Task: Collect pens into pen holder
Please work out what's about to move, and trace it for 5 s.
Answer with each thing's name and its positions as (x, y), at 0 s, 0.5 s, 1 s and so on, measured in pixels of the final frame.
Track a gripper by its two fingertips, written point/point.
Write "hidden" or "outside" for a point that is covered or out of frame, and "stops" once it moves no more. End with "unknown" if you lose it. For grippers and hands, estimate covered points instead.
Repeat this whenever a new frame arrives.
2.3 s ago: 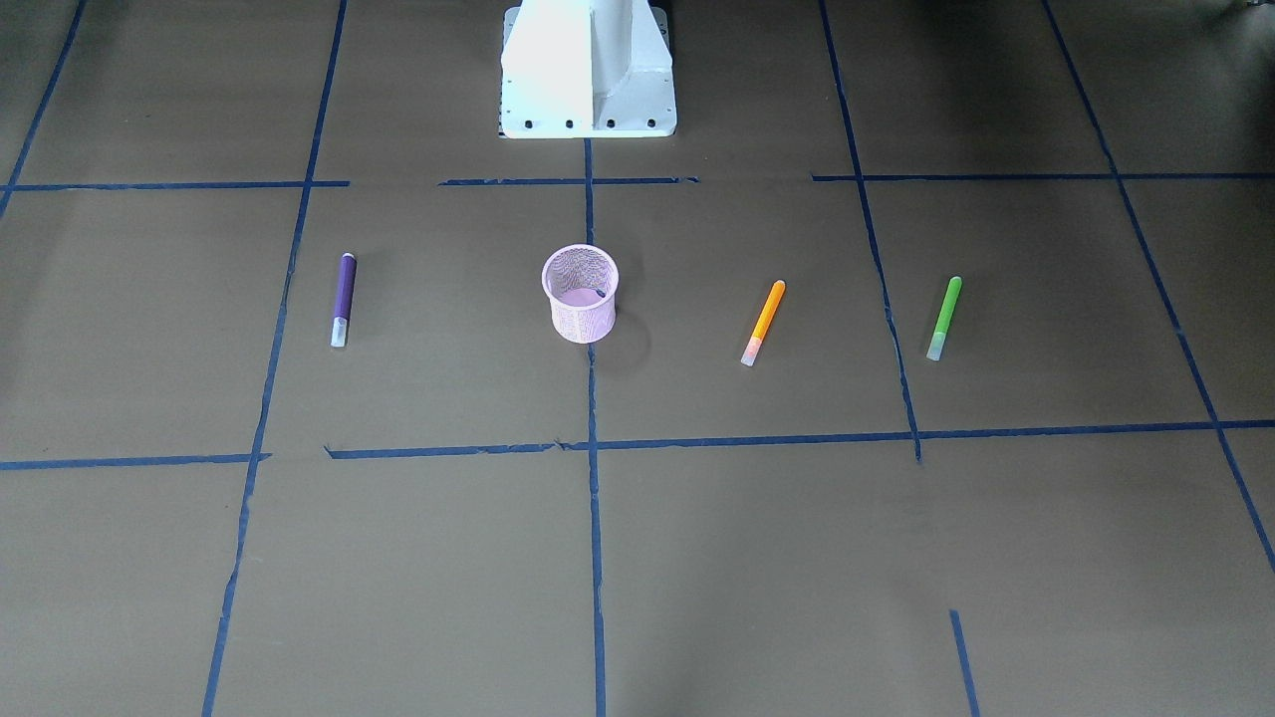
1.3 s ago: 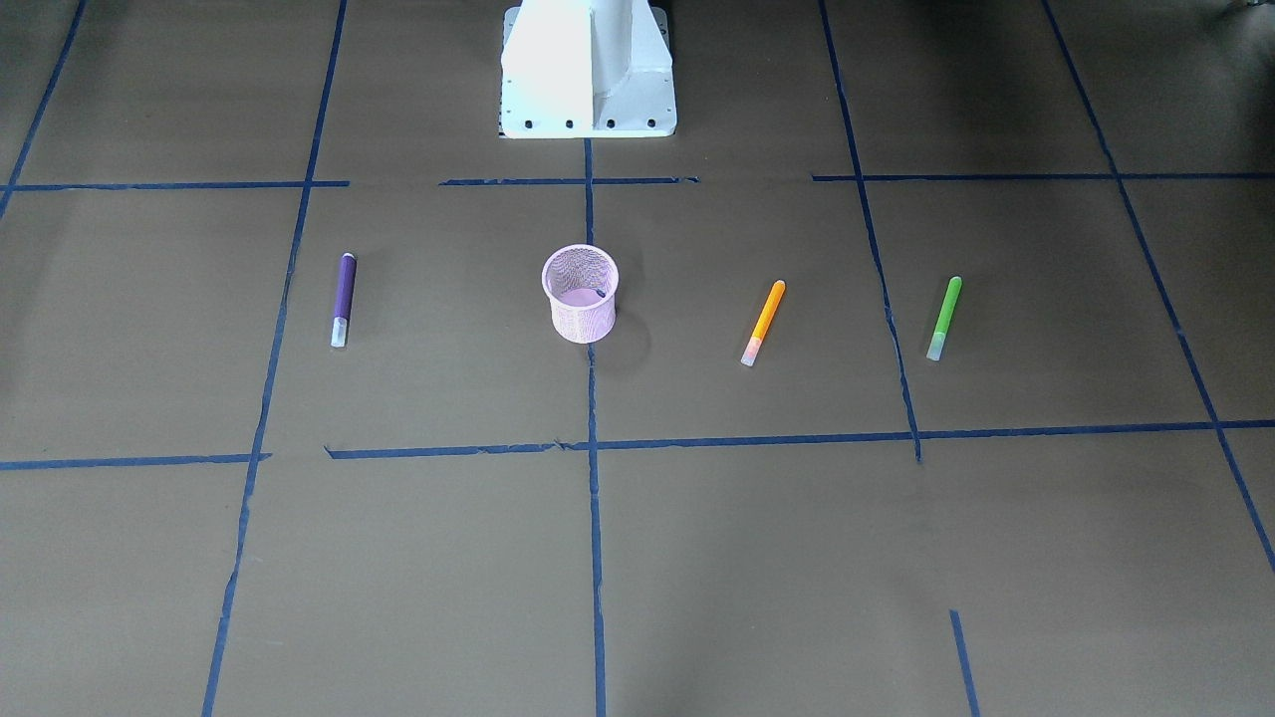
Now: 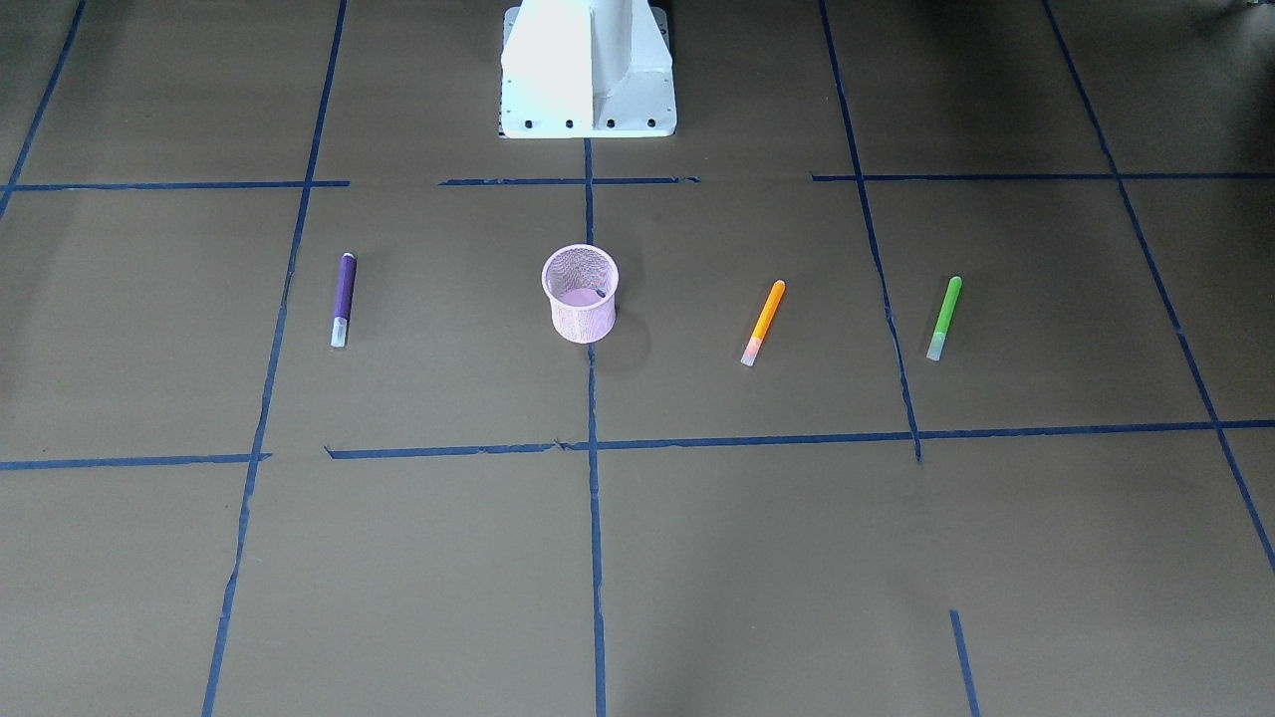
robot's left gripper: outside (1213, 329)/(1136, 305) (1079, 340)/(1006, 320) (1018, 345)/(947, 328) (990, 344)/(922, 328) (976, 351)/(911, 333) (970, 353)/(912, 337) (964, 353)/(916, 340) (959, 352)/(918, 341) (954, 351)/(918, 341) (945, 345)/(933, 342)

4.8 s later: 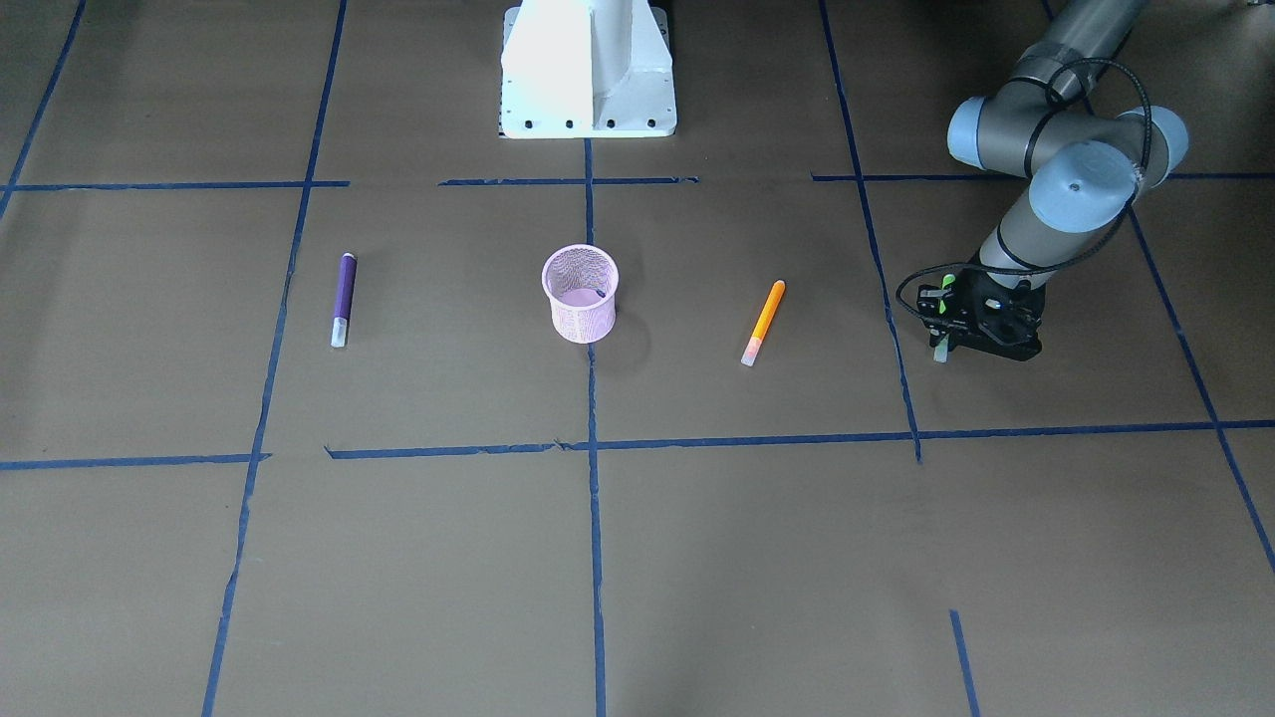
green marker: (946, 319) (927, 302) (907, 285) (856, 261) (789, 234) (716, 237) (640, 255) (587, 270) (585, 280) (583, 290) (582, 297)
robot's left gripper: (947, 347)/(930, 342) (940, 336)/(928, 332) (912, 312)/(900, 307) (878, 298)/(865, 290) (831, 261)/(816, 252) (685, 206)/(671, 195) (603, 246)/(590, 237) (587, 279)/(575, 270) (586, 292)/(574, 283) (592, 300)/(565, 281) (605, 287)/(539, 236)

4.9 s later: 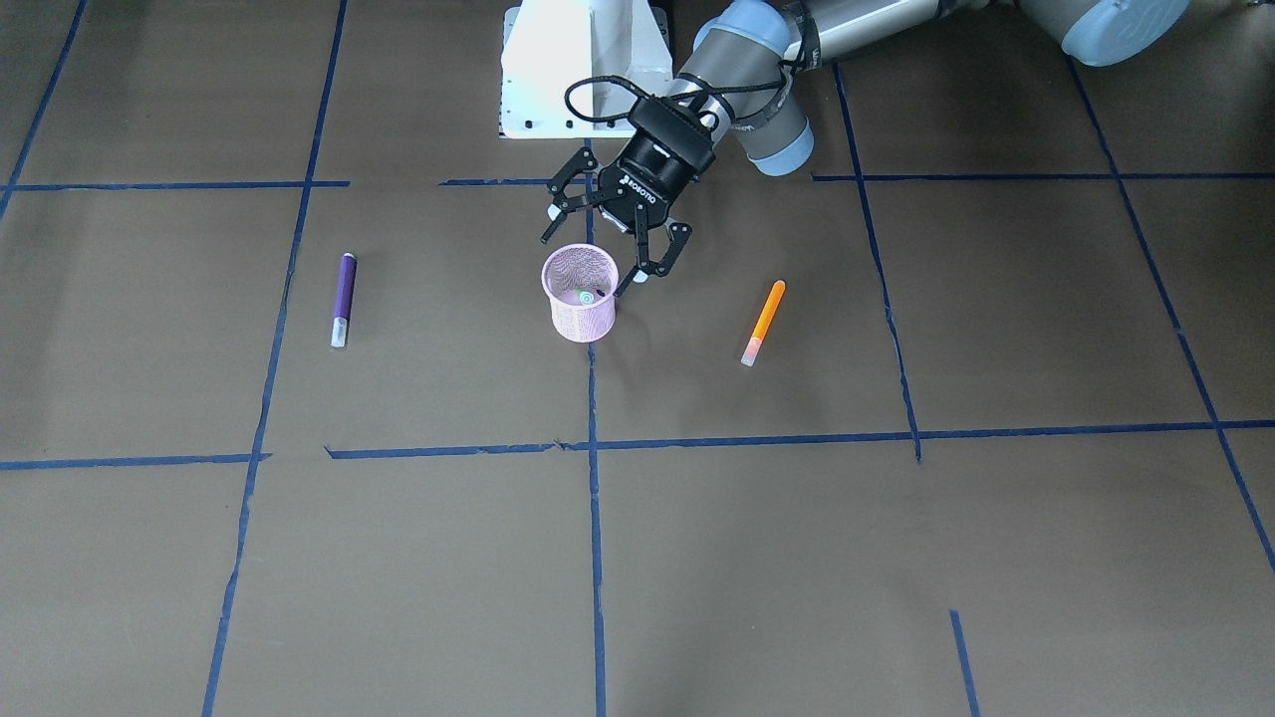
robot's left gripper: (609, 296)/(545, 249) (607, 285)/(540, 230) (649, 327)/(574, 277) (712, 354)/(631, 317) (745, 350)/(664, 319) (746, 351)/(665, 320) (747, 354)/(666, 322) (748, 354)/(668, 323) stops

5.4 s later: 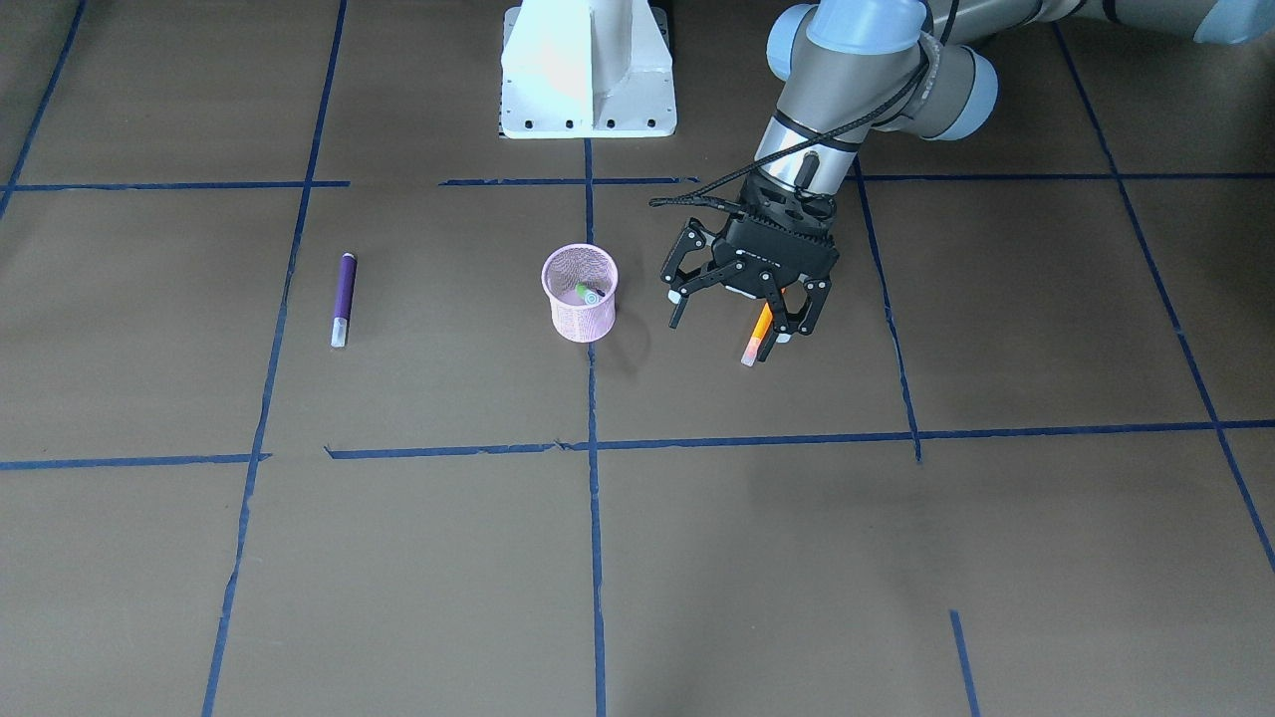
yellow marker: hidden hidden hidden hidden hidden hidden (442, 213) (475, 212) (525, 209) (548, 255) (561, 277)
robot's left gripper: (755, 357)/(675, 327) (754, 357)/(675, 327) (765, 359)/(687, 331) (778, 357)/(704, 331) (787, 356)/(716, 332) (801, 361)/(731, 336) (809, 365)/(739, 340) (816, 368)/(747, 345) (824, 368)/(756, 345) stops
robot's right gripper: outside outside outside outside outside (123, 272)/(112, 278) (338, 240)/(327, 246) (486, 201)/(476, 207) (528, 210)/(518, 215) (557, 257)/(546, 262) (554, 283)/(543, 287)

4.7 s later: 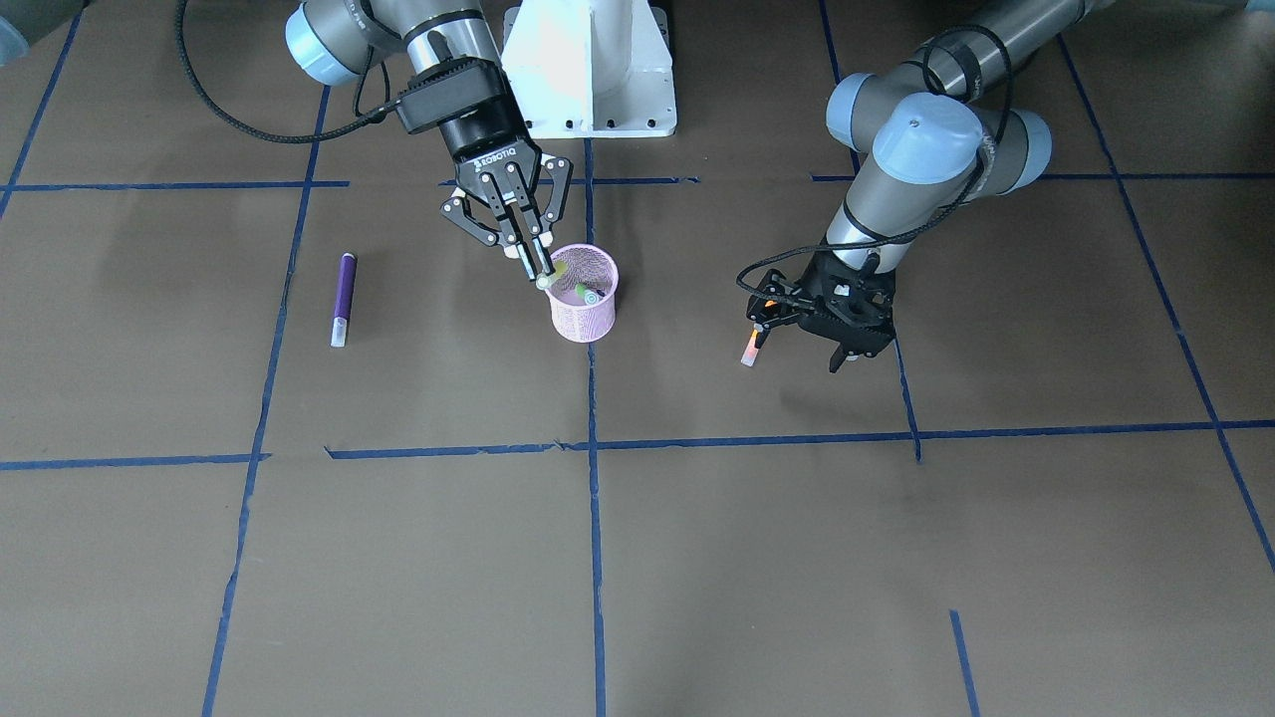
yellow marker: (556, 273) (564, 280) (572, 287) (574, 291) (574, 291) (581, 294) stops
robot's left gripper: (827, 367)/(760, 345) (829, 368)/(761, 346) (832, 370)/(765, 349) (838, 376)/(769, 354) (839, 377)/(771, 355) (838, 377)/(770, 355) (821, 359)/(755, 336) (808, 349)/(741, 329) (789, 348)/(725, 329) (781, 346)/(721, 329) (776, 347)/(727, 333)
robot's right gripper: (554, 271)/(543, 275) (557, 285)/(546, 289) (572, 290)/(561, 294) (575, 285)/(564, 289) (572, 281)/(560, 285) (599, 252)/(533, 276) (593, 250)/(515, 283) (482, 303)/(399, 318) (396, 320)/(310, 320) stops

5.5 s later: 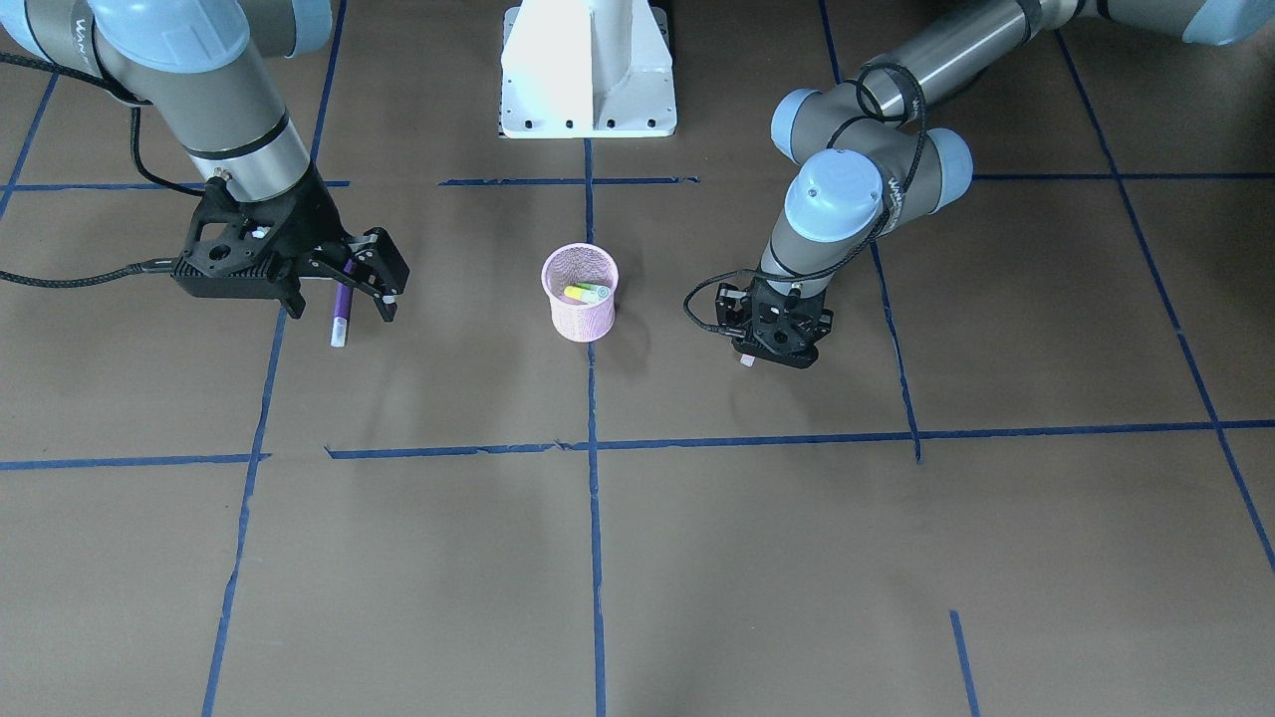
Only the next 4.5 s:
orange marker: (759, 323) (756, 316) (753, 309) (731, 291) (700, 273) (655, 253) (609, 233) (592, 256) (580, 272) (570, 284)
robot's left gripper: (775, 348)/(733, 337) (756, 342)/(743, 338) (752, 330)/(740, 326) (736, 310)/(723, 305) (694, 296)/(680, 288) (640, 257)/(627, 246) (603, 256)/(593, 244) (585, 280)/(575, 268) (577, 306)/(567, 295) (567, 302)/(558, 291)
robot's right gripper: (390, 316)/(304, 314) (389, 315)/(304, 314) (388, 315)/(302, 314) (378, 308)/(295, 306) (343, 305)/(264, 304) (325, 317)/(247, 319) (329, 327)/(252, 331) stops

